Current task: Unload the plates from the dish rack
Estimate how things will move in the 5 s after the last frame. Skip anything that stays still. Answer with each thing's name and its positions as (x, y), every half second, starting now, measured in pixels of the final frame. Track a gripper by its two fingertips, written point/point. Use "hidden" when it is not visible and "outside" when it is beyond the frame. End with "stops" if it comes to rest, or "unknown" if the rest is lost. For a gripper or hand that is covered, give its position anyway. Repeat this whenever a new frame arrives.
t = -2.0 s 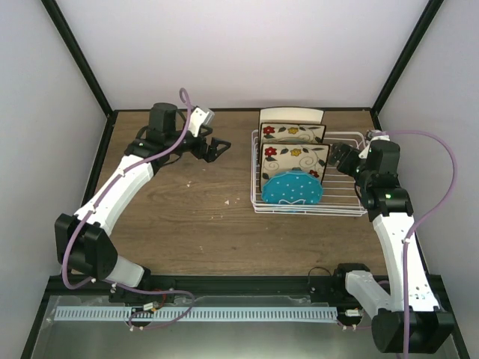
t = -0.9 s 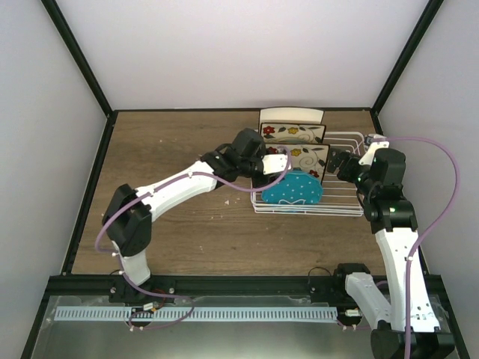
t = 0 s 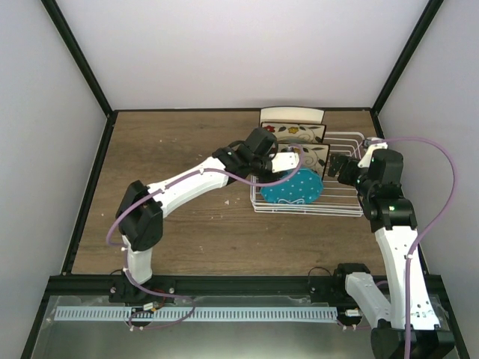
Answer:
blue polka-dot plate: (291, 186) (283, 144) (212, 47) (188, 73) (206, 119) (218, 150) (216, 157) stops
robot's left gripper: (284, 167)/(285, 171) (281, 134)/(282, 139) (172, 42)/(178, 44) (151, 116)/(154, 114) (182, 145)/(184, 142) (197, 155)/(199, 153) (193, 168)/(204, 155) (175, 136)/(192, 125) (235, 108)/(241, 121) (258, 139)/(259, 155) (266, 148)/(267, 160)
robot's right gripper: (332, 156)/(360, 163) (331, 154)/(359, 162) (326, 156)/(353, 165) (325, 155)/(352, 164) (326, 155)/(353, 164) (330, 156)/(357, 166) (333, 158)/(360, 169) (335, 161)/(363, 172) (334, 161)/(361, 172) (335, 163)/(363, 174) (339, 165)/(367, 177)

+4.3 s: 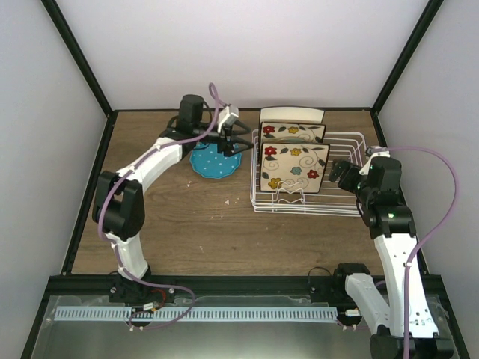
square floral plate: (293, 168) (296, 168) (298, 169) (299, 167) (299, 156) (284, 134) (220, 97) (162, 120) (141, 150) (144, 167) (148, 168)
robot's left gripper: (251, 130)/(253, 145) (261, 145)/(263, 159) (270, 149)/(271, 155) (274, 149)/(275, 150) (274, 138)/(274, 139) (270, 116)/(270, 117) (195, 72)/(196, 72) (127, 117)/(128, 116) (108, 158)/(109, 156) (117, 177)/(117, 175) (121, 182)/(121, 181)
robot's right gripper: (334, 162)/(361, 173) (338, 165)/(366, 176) (339, 164)/(367, 176) (340, 165)/(368, 178) (338, 163)/(366, 175) (337, 164)/(365, 176) (334, 164)/(361, 175) (327, 160)/(353, 171) (324, 145)/(351, 152) stops

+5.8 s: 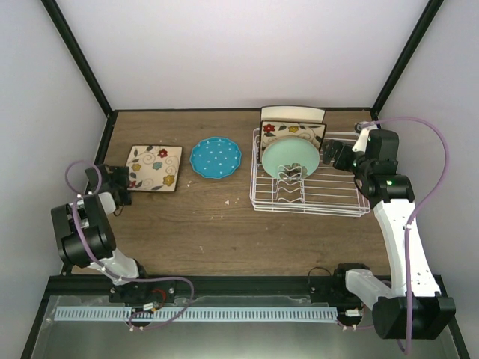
mint green flower plate: (290, 159) (290, 159) (290, 159) (290, 159) (291, 159) (292, 159) (290, 143) (217, 111) (126, 92) (174, 164) (200, 200)
robot's left gripper: (129, 192)/(128, 168) (113, 138)/(125, 116) (240, 115)/(251, 133) (267, 137)/(272, 151) (271, 136)/(276, 148) (278, 140)/(279, 141) (274, 132)/(274, 133) (223, 78)/(224, 79) (101, 107)/(102, 107) (148, 165)/(149, 164) (175, 195)/(176, 194)
robot's right gripper: (323, 145)/(351, 152) (324, 146)/(352, 153) (326, 150)/(352, 159) (328, 153)/(355, 163) (328, 156)/(356, 164) (329, 155)/(358, 162) (330, 153)/(358, 160) (329, 155)/(356, 164) stops

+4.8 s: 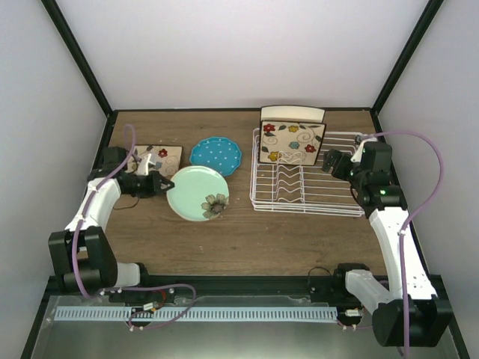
mint green flower plate: (198, 194) (206, 213) (210, 221) (211, 224) stops
square floral plate: (291, 143) (291, 143) (291, 143) (291, 143) (291, 143) (291, 143) (291, 143) (291, 143) (292, 143) (293, 140) (284, 126)
robot's left gripper: (173, 186)/(174, 186) (182, 204)/(183, 203) (187, 211)/(189, 210) (183, 208)/(191, 205) (187, 178)/(195, 178) (227, 127)/(232, 133) (253, 121)/(257, 130) (267, 118)/(270, 127) (271, 122)/(272, 123) (272, 119)/(272, 120) (274, 107)/(274, 109)
robot's right gripper: (325, 154)/(351, 163) (328, 160)/(355, 170) (331, 163)/(358, 174) (330, 164)/(357, 175) (331, 164)/(358, 175) (331, 165)/(358, 176) (333, 166)/(360, 178) (337, 165)/(364, 178) stops

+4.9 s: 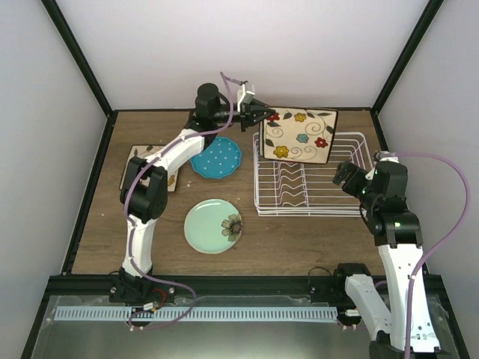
square floral plate: (299, 135) (223, 90) (155, 68) (140, 130) (148, 151) (152, 164) stops
robot's left gripper: (273, 108)/(273, 109) (242, 73)/(242, 74) (112, 69)/(113, 69) (111, 145)/(111, 144) (121, 161)/(121, 160) (125, 173)/(125, 171) (122, 175)/(122, 174) (124, 180)/(124, 176) (127, 183)/(127, 173) stops
robot's right gripper: (340, 164)/(367, 179) (340, 166)/(366, 181) (332, 164)/(357, 177) (326, 155)/(352, 165) (320, 152)/(346, 159) (318, 152)/(344, 158) (319, 152)/(345, 157) (320, 152)/(346, 158) (320, 153)/(346, 159) (320, 159)/(346, 166) (321, 165)/(347, 173)

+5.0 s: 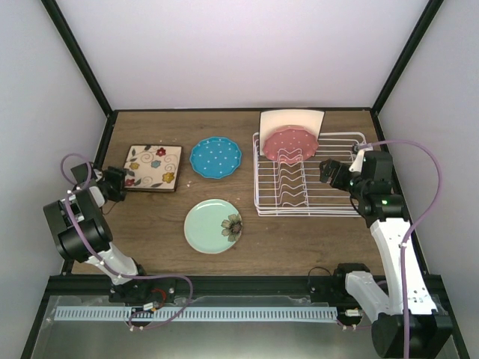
pink polka-dot plate: (290, 145) (290, 145) (290, 145) (290, 145) (290, 145) (291, 145) (291, 144) (288, 143) (266, 125) (218, 81) (165, 42)
robot's left gripper: (126, 187)/(128, 170) (122, 199)/(126, 180) (112, 128)/(120, 113) (243, 100)/(253, 120) (276, 127)/(282, 148) (276, 130)/(281, 147) (276, 129)/(277, 132) (278, 128)/(278, 130) (274, 121)/(275, 123) (279, 101)/(280, 102) (148, 38)/(150, 38)
robot's right gripper: (321, 164)/(347, 173) (322, 165)/(347, 174) (323, 166)/(349, 176) (324, 166)/(350, 176) (330, 169)/(356, 181) (331, 171)/(357, 182) (331, 169)/(358, 180) (331, 169)/(358, 180) (329, 169)/(355, 179) (328, 170)/(353, 182) (324, 170)/(349, 181)

